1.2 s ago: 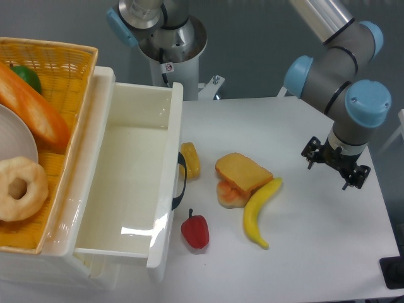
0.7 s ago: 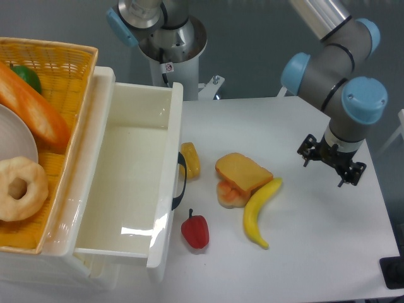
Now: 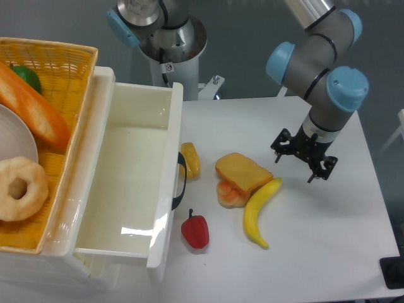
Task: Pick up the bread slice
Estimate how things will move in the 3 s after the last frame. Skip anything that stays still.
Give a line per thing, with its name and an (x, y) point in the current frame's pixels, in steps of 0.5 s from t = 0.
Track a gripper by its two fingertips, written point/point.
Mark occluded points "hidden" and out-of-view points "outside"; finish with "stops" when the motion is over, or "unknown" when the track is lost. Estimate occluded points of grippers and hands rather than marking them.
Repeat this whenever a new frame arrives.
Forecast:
bread slice: (243, 172) (243, 172) (243, 172) (242, 171) (247, 169) (287, 162) (327, 153)
gripper: (309, 178)/(279, 161) (287, 192)/(260, 172) (264, 199)/(240, 178) (239, 188)/(232, 181) (243, 184)/(243, 184) (286, 170)/(286, 170) (339, 156)/(339, 156)

